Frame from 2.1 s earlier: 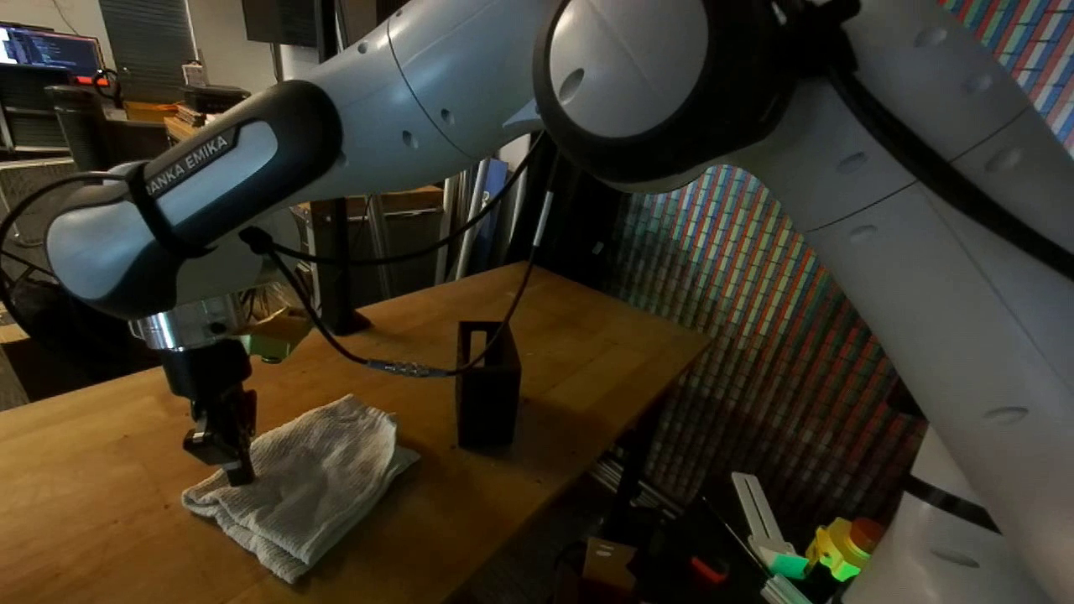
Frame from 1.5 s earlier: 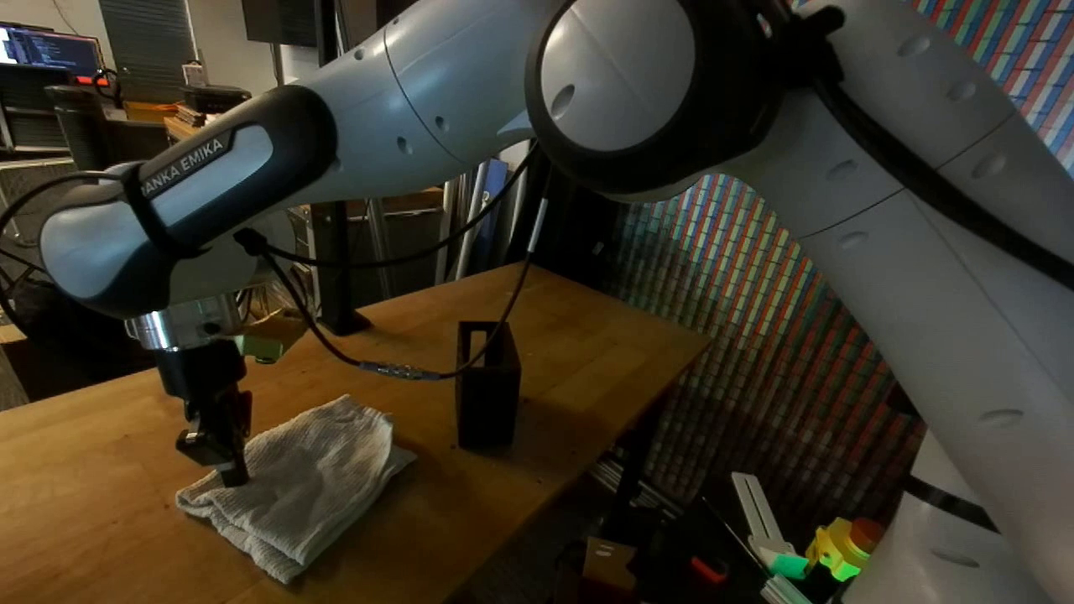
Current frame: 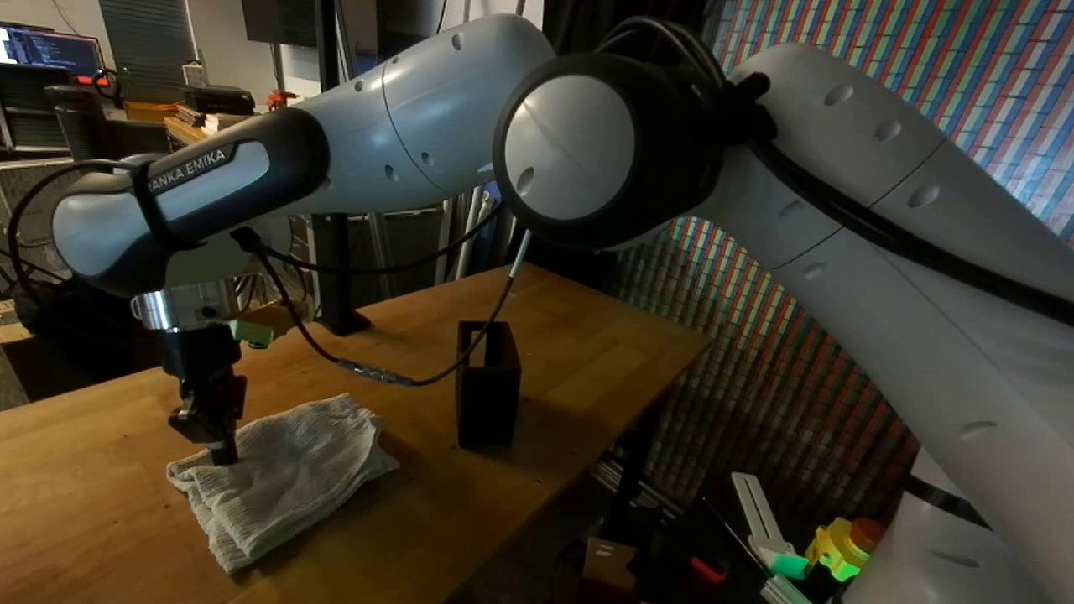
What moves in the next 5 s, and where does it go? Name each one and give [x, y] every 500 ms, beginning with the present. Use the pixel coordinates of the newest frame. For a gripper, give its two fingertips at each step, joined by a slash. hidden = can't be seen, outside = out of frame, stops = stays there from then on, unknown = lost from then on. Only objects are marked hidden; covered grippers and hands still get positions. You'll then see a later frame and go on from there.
black perforated container: [488, 386] [488, 386] [488, 386] [490, 386] [497, 389] [503, 391] [503, 391] [503, 391] [497, 389] [475, 385] [459, 383]
gripper: [230, 460]/[230, 461] [243, 420]/[237, 425] [316, 390]/[311, 395] [425, 381]/[420, 387] [492, 351]/[486, 358] [494, 344]/[487, 352] [496, 347]/[477, 367] [495, 355]/[472, 380] [497, 382]/[483, 399] [489, 390]/[488, 392] [484, 389]/[483, 391]

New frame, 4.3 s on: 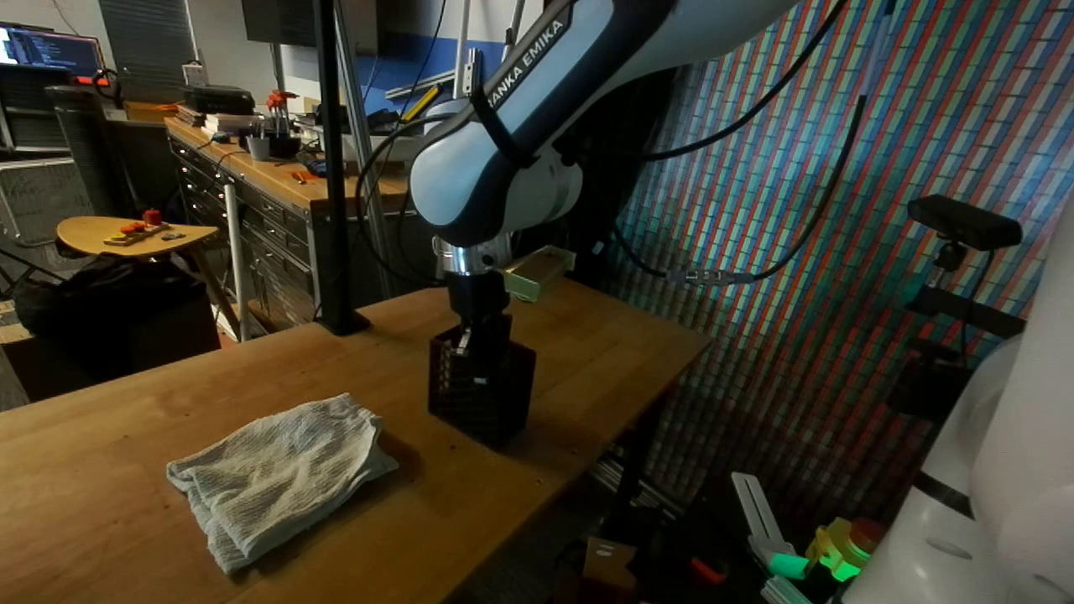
black perforated container: [482, 386] [463, 383] [454, 383] [459, 383] [472, 380] [464, 375] [467, 362] [460, 352] stops
gripper: [493, 392]/[490, 396] [486, 389]/[484, 391] [480, 385]/[479, 387] [495, 375]/[495, 377] [515, 366]/[517, 368] [502, 355]/[504, 357] [507, 345]/[509, 346] [499, 340]/[502, 341] [493, 337]/[494, 338] [489, 335]/[496, 341] [480, 323]/[506, 343]

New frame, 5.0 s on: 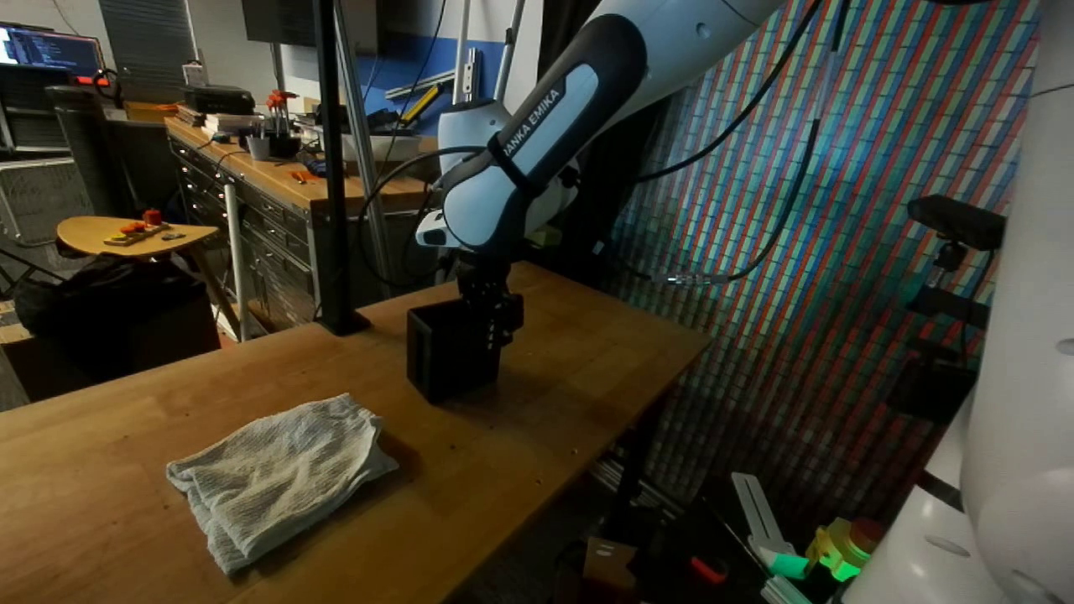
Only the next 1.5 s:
gripper: [480, 323]/[506, 343] [481, 294]/[513, 318] [499, 261]/[524, 289] [523, 244]/[532, 271]

